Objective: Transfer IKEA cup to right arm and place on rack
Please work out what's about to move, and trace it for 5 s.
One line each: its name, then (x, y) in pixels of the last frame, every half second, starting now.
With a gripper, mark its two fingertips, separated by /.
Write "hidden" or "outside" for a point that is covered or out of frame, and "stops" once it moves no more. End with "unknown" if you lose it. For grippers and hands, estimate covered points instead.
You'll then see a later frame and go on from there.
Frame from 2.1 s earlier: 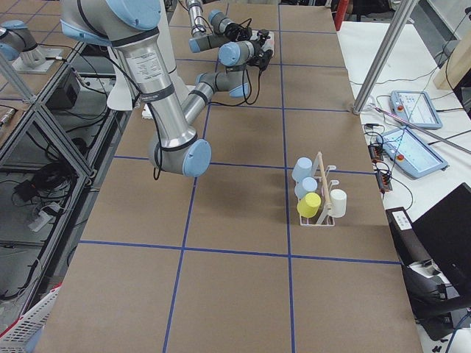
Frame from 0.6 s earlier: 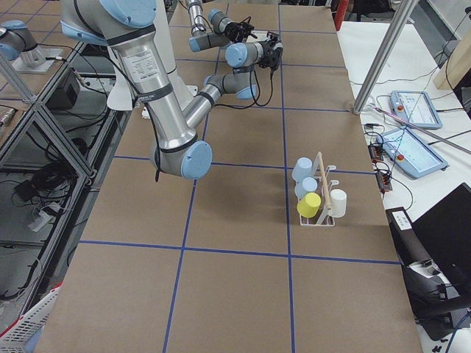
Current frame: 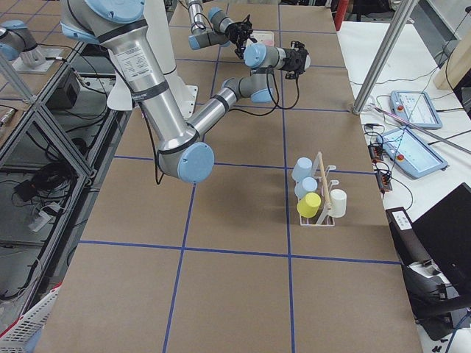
grey cup: (304, 60) (323, 74) (333, 95) (342, 119) (346, 151) (351, 163) (346, 167) (341, 170) (340, 173) (339, 175) (338, 176)
robot's left gripper: (251, 59)/(256, 42) (260, 50)/(264, 37) (275, 39)/(281, 33) (277, 31)/(282, 31) (275, 24)/(279, 27) stops
robot's right gripper: (306, 54)/(303, 69) (327, 68)/(325, 84) (343, 82)/(341, 96) (348, 111)/(346, 123) (356, 143)/(354, 155) (360, 155)/(359, 166) (354, 160)/(353, 172) (349, 163)/(348, 174) (347, 166)/(347, 177) stops

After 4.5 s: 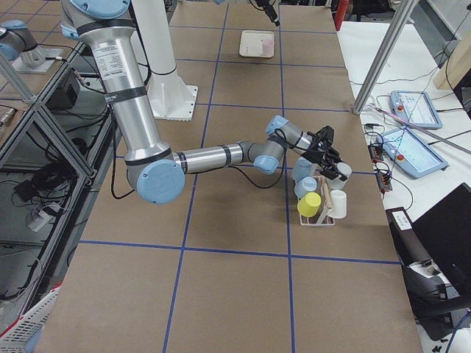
grey cup: (339, 175) (338, 176) (338, 177) (337, 180) (335, 185) (334, 190) stops
robot's right gripper: (346, 168)/(346, 179) (345, 169)/(345, 180) (344, 169)/(343, 180) (343, 173)/(342, 185) (345, 178)/(344, 189) (345, 175)/(343, 191) (345, 173)/(344, 189) (349, 157)/(349, 176) (346, 130)/(346, 150) (326, 93)/(322, 114) (311, 64)/(305, 86)

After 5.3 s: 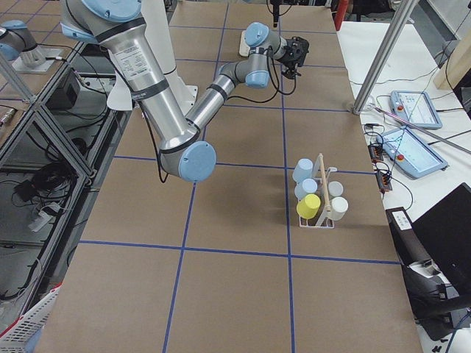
robot's left gripper: (275, 18)/(274, 27) (278, 28)/(277, 35) (275, 29)/(274, 36) (272, 30)/(272, 37) (268, 35)/(268, 43) (267, 38)/(267, 44) (267, 41)/(267, 42) (268, 38)/(268, 38) (273, 25)/(273, 25) (284, 23)/(284, 23) (292, 34)/(292, 34)

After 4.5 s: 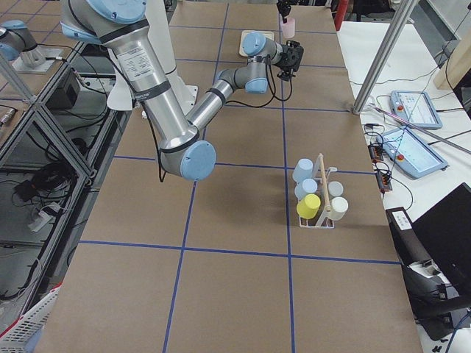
pink cup: (288, 28) (291, 35) (294, 41) (292, 44) (285, 42) (283, 42) (286, 43) (286, 46) (285, 50) (283, 52) (282, 54)
robot's left gripper: (284, 23)/(284, 23) (292, 34)/(292, 34) (291, 45)/(291, 44) (287, 45)/(287, 44) (278, 45)/(279, 45) (275, 44)/(275, 44) (278, 47)/(278, 47) (278, 51)/(279, 50) (277, 54)/(277, 54) (275, 58)/(275, 57) (274, 59)/(274, 58)
robot's right gripper: (300, 55)/(294, 75) (300, 52)/(293, 73) (298, 50)/(292, 71) (295, 45)/(288, 66) (291, 43)/(283, 63) (287, 43)/(279, 62) (284, 44)/(277, 62) stops

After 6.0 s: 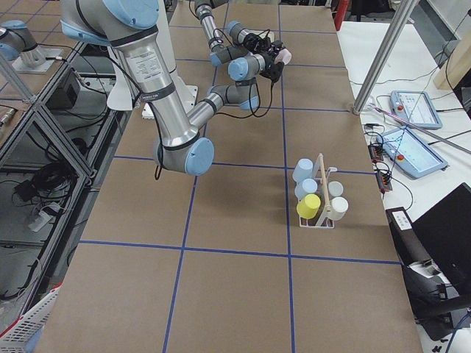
pink cup: (281, 55) (281, 55) (281, 55) (280, 55) (279, 56) (279, 57) (280, 57) (286, 60) (302, 70) (319, 79) (335, 91)
robot's left gripper: (273, 58)/(273, 58) (272, 59)/(273, 58) (272, 59)/(272, 58) (272, 59)/(272, 58) (269, 61)/(269, 61) (268, 60)/(268, 60) (267, 62)/(269, 57) (262, 66)/(271, 49) (263, 67)/(271, 49) (264, 65)/(269, 51) (267, 52)/(272, 43)
robot's right gripper: (284, 47)/(277, 66) (284, 47)/(277, 66) (284, 47)/(277, 66) (284, 47)/(277, 66) (284, 47)/(277, 66) (284, 47)/(278, 66) (285, 50)/(280, 63) (288, 50)/(283, 63) (305, 55)/(300, 69) (324, 68)/(321, 84) (339, 83)/(336, 98)

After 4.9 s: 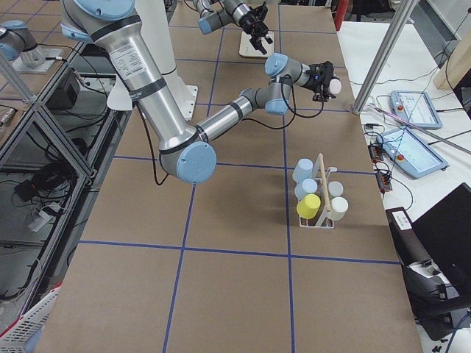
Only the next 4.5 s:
pink cup: (333, 88) (345, 108) (348, 129) (349, 150) (345, 157) (341, 163) (338, 166) (336, 167) (334, 170) (331, 173)
robot's left gripper: (266, 54)/(271, 44) (278, 44)/(284, 39) (281, 30)/(286, 30) (280, 23)/(284, 26) (280, 23)/(283, 25) (279, 23)/(283, 26) (279, 23)/(283, 26) (279, 23)/(283, 26) (279, 23)/(283, 25) (281, 18)/(285, 21)
robot's right gripper: (337, 80)/(334, 96) (352, 100)/(351, 114) (364, 125)/(364, 137) (359, 144)/(360, 156) (354, 150)/(354, 162) (350, 158)/(350, 169) (346, 160)/(347, 171) (344, 160)/(345, 172) (345, 154)/(346, 170) (354, 144)/(358, 160)

